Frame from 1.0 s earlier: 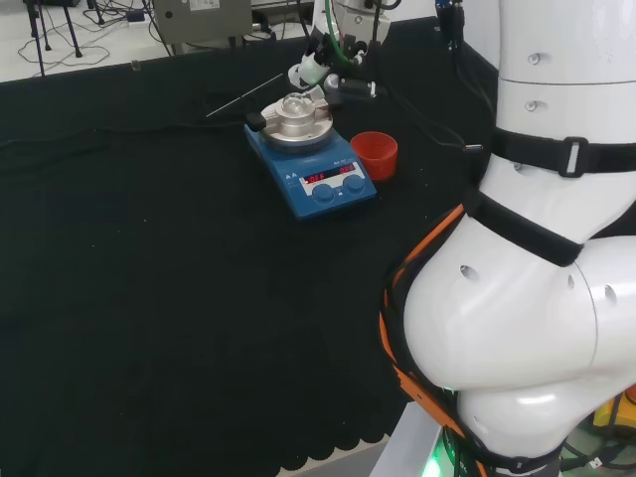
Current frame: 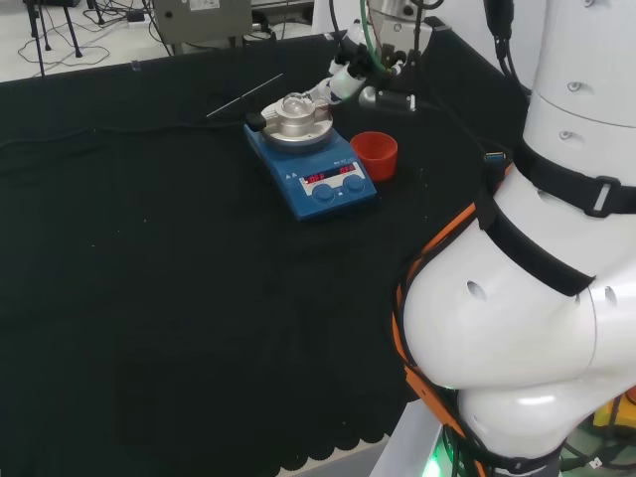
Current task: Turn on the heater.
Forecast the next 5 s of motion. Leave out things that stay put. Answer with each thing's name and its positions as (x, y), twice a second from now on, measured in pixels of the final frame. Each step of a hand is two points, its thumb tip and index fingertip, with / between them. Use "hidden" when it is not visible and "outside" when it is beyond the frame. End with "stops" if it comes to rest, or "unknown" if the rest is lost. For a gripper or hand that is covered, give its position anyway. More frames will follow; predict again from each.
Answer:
five-fingered robot hand: (327, 94)/(333, 71) (343, 114)/(343, 90) (355, 146)/(349, 112) (358, 168)/(346, 132) (357, 179)/(339, 150) (355, 187)/(333, 165) (350, 191)/(327, 172) (346, 194)/(321, 178) (346, 196)/(322, 181) (344, 199)/(321, 184) (343, 200)/(319, 186)

